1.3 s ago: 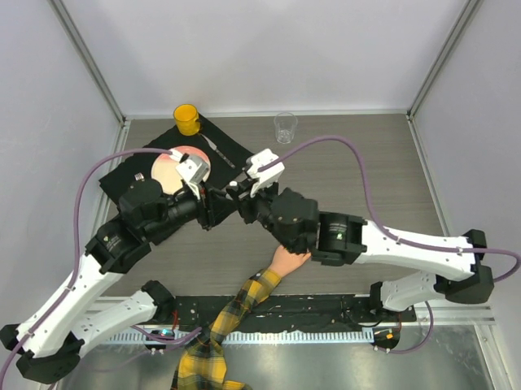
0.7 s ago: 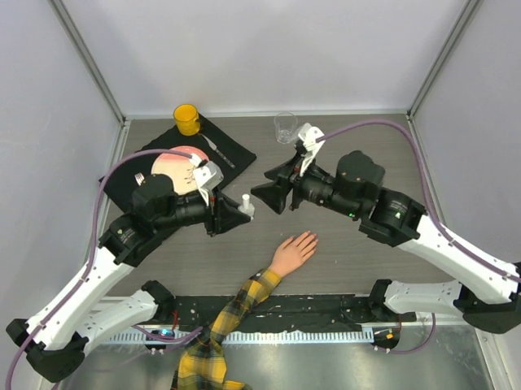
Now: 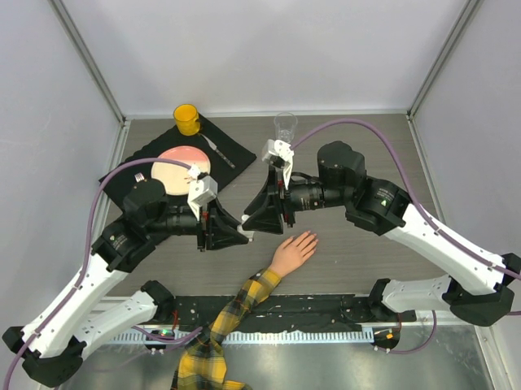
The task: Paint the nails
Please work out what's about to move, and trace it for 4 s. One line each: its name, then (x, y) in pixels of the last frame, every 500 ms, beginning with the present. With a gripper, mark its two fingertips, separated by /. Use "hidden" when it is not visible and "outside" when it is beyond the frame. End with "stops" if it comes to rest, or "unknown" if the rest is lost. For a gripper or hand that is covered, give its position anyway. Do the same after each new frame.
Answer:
white-capped nail polish bottle: (246, 229) (245, 230) (277, 189) hidden hidden hidden hidden hidden hidden
robot's left gripper: (247, 232)/(248, 239) (247, 234)/(247, 241) (228, 201)/(244, 227) (195, 192)/(223, 210) (199, 196)/(226, 213) (200, 198)/(226, 216) (197, 198)/(224, 216) (196, 198)/(222, 217) (193, 202)/(220, 221)
robot's right gripper: (243, 225)/(245, 212) (241, 226)/(242, 219) (250, 188)/(252, 186) (364, 160)/(368, 161) (380, 170)/(382, 172) (377, 166)/(379, 168) (375, 168)/(377, 170) (371, 169)/(376, 172) (367, 168)/(379, 174)

